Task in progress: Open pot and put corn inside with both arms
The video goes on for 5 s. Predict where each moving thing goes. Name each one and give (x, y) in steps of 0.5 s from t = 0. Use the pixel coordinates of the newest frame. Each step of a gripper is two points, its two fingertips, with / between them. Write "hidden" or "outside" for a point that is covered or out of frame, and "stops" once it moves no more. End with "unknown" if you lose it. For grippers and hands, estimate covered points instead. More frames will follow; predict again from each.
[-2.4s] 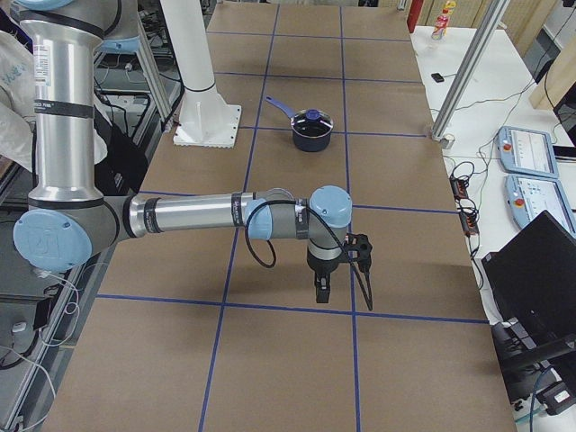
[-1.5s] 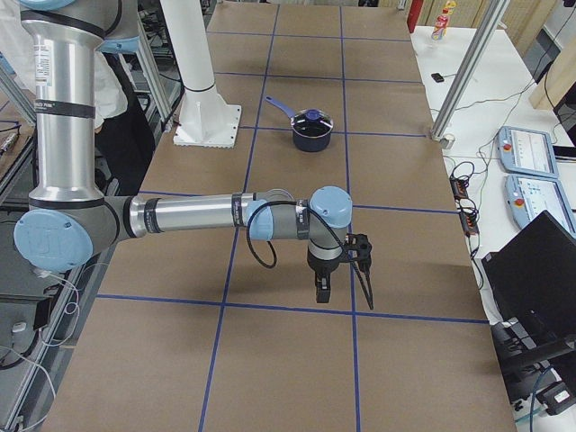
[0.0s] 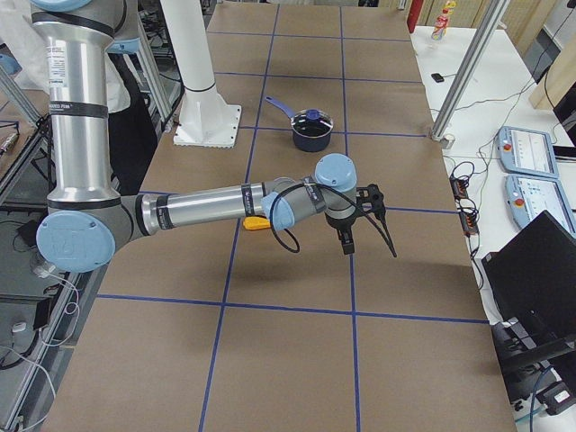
glass lid with blue knob: (312, 121) (312, 121) (312, 121) (312, 121) (312, 121) (312, 121) (312, 121) (312, 121) (314, 116) (315, 111) (318, 99)
robot's left gripper: outside/(329, 4) (330, 30)/(326, 37) (317, 63)/(315, 72) (313, 91)/(316, 102) (311, 105)/(317, 118) (310, 108)/(314, 121) (310, 111)/(311, 124) (308, 113)/(310, 126) (308, 116)/(308, 126) (308, 113)/(309, 122) (316, 93)/(314, 102)

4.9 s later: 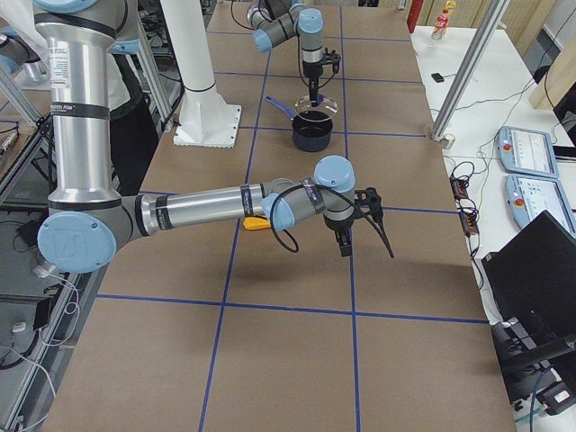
glass lid with blue knob: (316, 107) (323, 80) (320, 57) (310, 46) (302, 42) (299, 43) (299, 45) stops
robot's left gripper: (313, 101)/(312, 109) (322, 75)/(318, 83) (319, 51)/(312, 57) (308, 41)/(301, 46) (301, 42)/(294, 47) (298, 44)/(292, 48) (299, 45)/(292, 49) (301, 46)/(293, 51) (304, 44)/(295, 50) (317, 24)/(311, 30) (318, 6)/(315, 13)
robot's right gripper: (338, 224)/(345, 251) (337, 224)/(344, 251) (337, 224)/(344, 251) (337, 225)/(344, 252) (337, 225)/(344, 252) (337, 225)/(344, 252) (337, 225)/(345, 251) (337, 224)/(345, 251) (337, 218)/(343, 245) (321, 205)/(324, 230) (302, 198)/(303, 222)

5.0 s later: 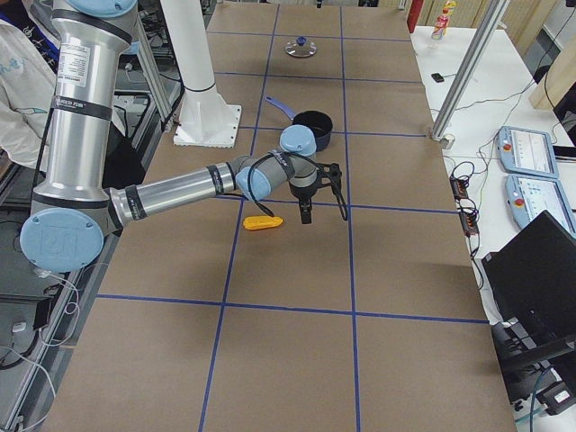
yellow corn cob: (263, 222) (263, 222) (264, 221) (266, 218) (268, 215) (287, 190) (308, 157) (319, 129) (314, 131) (310, 133) (309, 134)
robot's right gripper: (302, 198)/(304, 222) (283, 204)/(283, 225) (269, 207)/(269, 226) (263, 215)/(263, 228) (265, 217)/(265, 225) (285, 192)/(285, 200) (308, 154)/(308, 161) (319, 128)/(318, 134) (320, 122)/(318, 129) (320, 119)/(316, 132) (328, 133)/(325, 148)

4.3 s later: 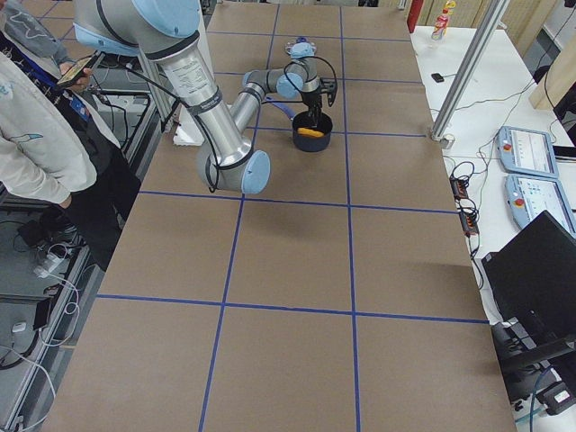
robot's left gripper: (315, 2)/(314, 9) (312, 3)/(311, 10) (311, 1)/(310, 8) outside/(309, 6) outside/(306, 4) stops
robot's right gripper: (320, 121)/(316, 132) (323, 127)/(318, 141) (343, 146)/(343, 162) (362, 189)/(370, 209) (343, 243)/(351, 271) (311, 279)/(311, 312) (305, 285)/(302, 318) stops

